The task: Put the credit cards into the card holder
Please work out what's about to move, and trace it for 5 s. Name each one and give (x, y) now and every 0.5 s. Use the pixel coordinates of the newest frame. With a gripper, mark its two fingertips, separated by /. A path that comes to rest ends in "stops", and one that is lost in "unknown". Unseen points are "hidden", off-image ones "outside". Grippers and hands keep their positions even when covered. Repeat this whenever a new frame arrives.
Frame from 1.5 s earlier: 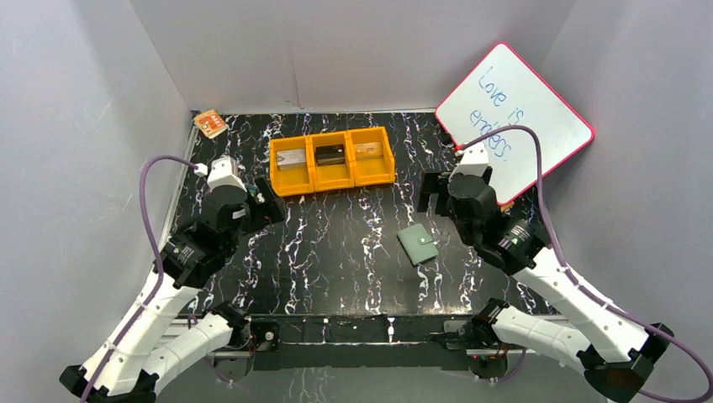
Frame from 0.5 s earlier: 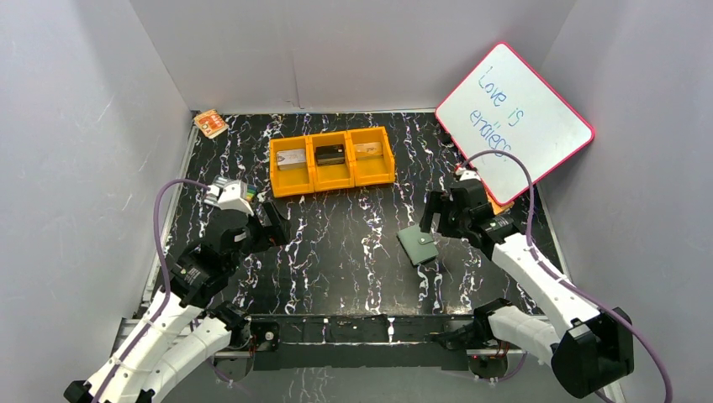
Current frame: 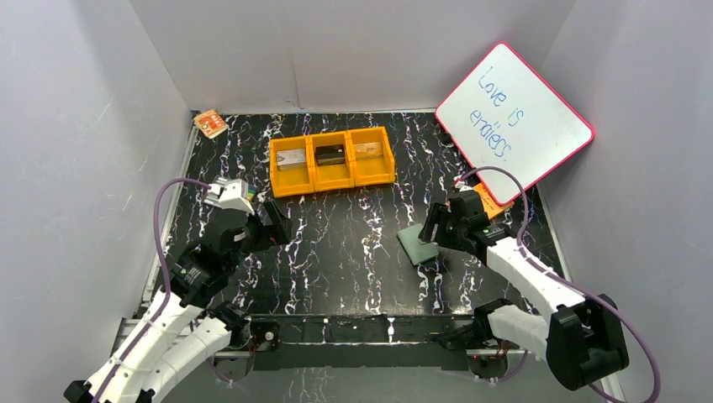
green card holder: (418, 244) (412, 245) (407, 247) (395, 252) (384, 257) (372, 263) stops
robot's left gripper: (260, 227)/(292, 220) (260, 227)/(293, 222) (263, 228)/(295, 223) (268, 230)/(298, 226) (296, 249)/(323, 242) (278, 229)/(309, 219) (320, 252)/(352, 254) (337, 260)/(358, 256) (359, 254)/(365, 252) (366, 256)/(368, 255) (366, 258)/(367, 257)
robot's right gripper: (421, 235)/(442, 241) (417, 242)/(435, 247) (414, 249)/(426, 252) (386, 264)/(398, 263) (378, 266)/(399, 263) (382, 247)/(411, 241) (382, 246)/(410, 238) (378, 258)/(396, 252) (374, 260)/(389, 255) stops

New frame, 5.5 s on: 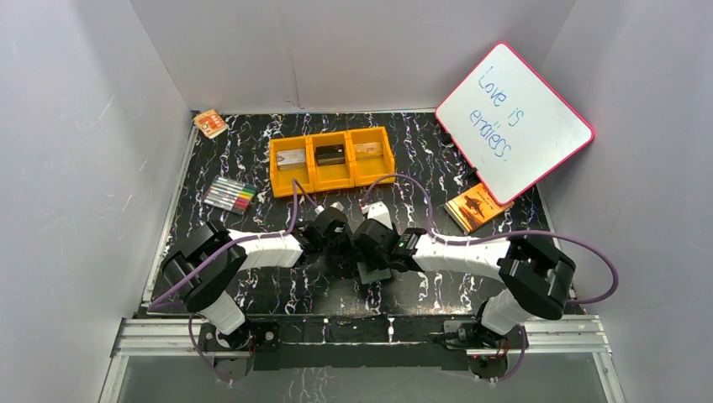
robot's left gripper: (366, 258)/(367, 257) (365, 258)/(367, 257) (365, 258)/(367, 257) (366, 259)/(367, 258) (365, 259)/(367, 258) (354, 262)/(366, 257) (351, 258)/(374, 249) (352, 256)/(374, 247) (355, 254)/(362, 251) (346, 263)/(348, 263) (341, 269)/(343, 268)
robot's right gripper: (371, 260)/(388, 255) (373, 260)/(388, 255) (376, 259)/(385, 256) (381, 256)/(381, 256) (390, 255)/(390, 255) (393, 253)/(393, 253) (378, 253)/(378, 253) (376, 252)/(376, 252) (376, 252)/(376, 252) (389, 260)/(389, 260) (396, 267)/(416, 267)

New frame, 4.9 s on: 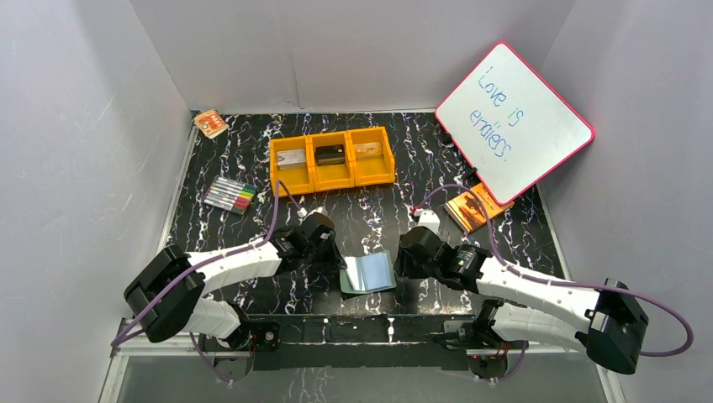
robot's left gripper: (344, 266)/(346, 265) (340, 270)/(342, 269) (338, 271)/(342, 270) (326, 269)/(343, 264) (338, 253)/(353, 248) (345, 267)/(349, 265) (340, 272)/(342, 272) stops
robot's right gripper: (395, 266)/(407, 266) (378, 263)/(395, 259) (358, 272)/(367, 269) (367, 275)/(374, 274) (367, 275)/(373, 274) (367, 275)/(373, 273) (371, 276)/(380, 274) (372, 280)/(383, 278) (366, 279)/(374, 278) (359, 278)/(370, 276) (352, 277)/(360, 276)

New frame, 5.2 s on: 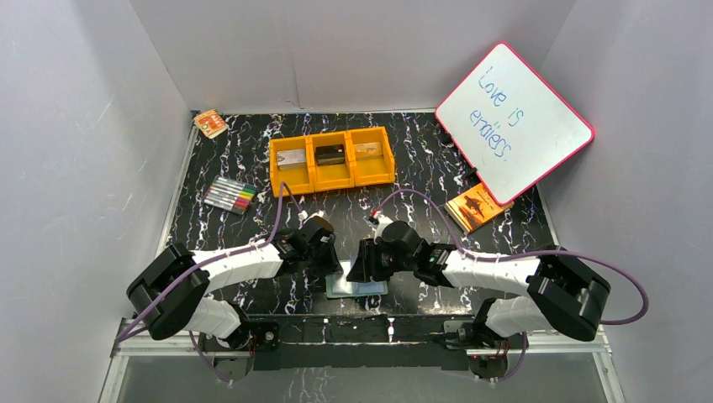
robot's left gripper: (339, 270)/(342, 269) (340, 270)/(343, 269) (340, 270)/(345, 269) (337, 269)/(348, 266) (341, 267)/(354, 263) (341, 267)/(354, 263) (337, 263)/(357, 257) (341, 263)/(363, 255) stops

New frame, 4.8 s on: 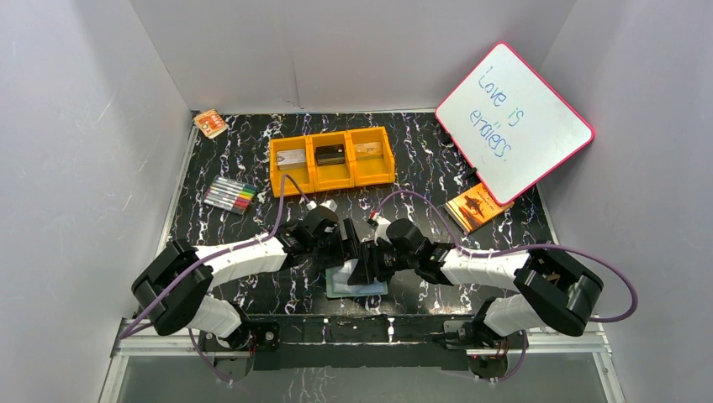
green card holder: (356, 278) (356, 278) (358, 279) (358, 279) (358, 279) (358, 279) (355, 278) (355, 277) (366, 277) (373, 277) (373, 277)
robot's left gripper: (344, 263)/(367, 255) (347, 263)/(363, 258) (348, 266)/(356, 263) (348, 266)/(355, 263) (348, 266)/(355, 263) (346, 266)/(356, 263) (330, 259)/(353, 253) (335, 263)/(353, 258) (341, 266)/(355, 262) (340, 265)/(352, 261) (325, 261)/(336, 258)
robot's right gripper: (348, 281)/(358, 278) (347, 280)/(357, 277) (349, 278)/(359, 276) (347, 276)/(358, 274) (346, 278)/(353, 277) (353, 278)/(353, 278) (364, 276)/(364, 276) (377, 277)/(377, 277) (384, 277)/(396, 277) (364, 269)/(372, 268) (369, 278)/(377, 278)

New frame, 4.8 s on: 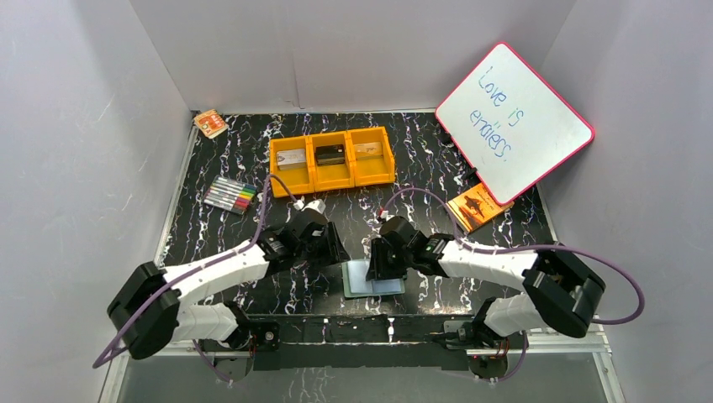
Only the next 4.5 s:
orange three-compartment bin: (332, 161) (332, 161) (332, 161) (332, 161) (332, 161) (335, 163) (342, 169) (359, 183) (364, 187) (364, 187)
robot's left gripper: (336, 261)/(348, 257) (318, 262)/(330, 259) (295, 255)/(311, 249) (278, 234)/(298, 225) (262, 248)/(283, 238) (261, 250)/(282, 240) (262, 250)/(284, 240) (272, 253)/(293, 244) (278, 250)/(299, 241) (288, 230)/(309, 220)
robot's right gripper: (367, 277)/(374, 277) (371, 274)/(379, 274) (361, 228)/(377, 226) (356, 176)/(374, 177) (344, 161)/(365, 158) (351, 169)/(361, 166) (370, 180)/(377, 178) (388, 191)/(395, 188) (386, 184)/(407, 175) (382, 197)/(402, 202)

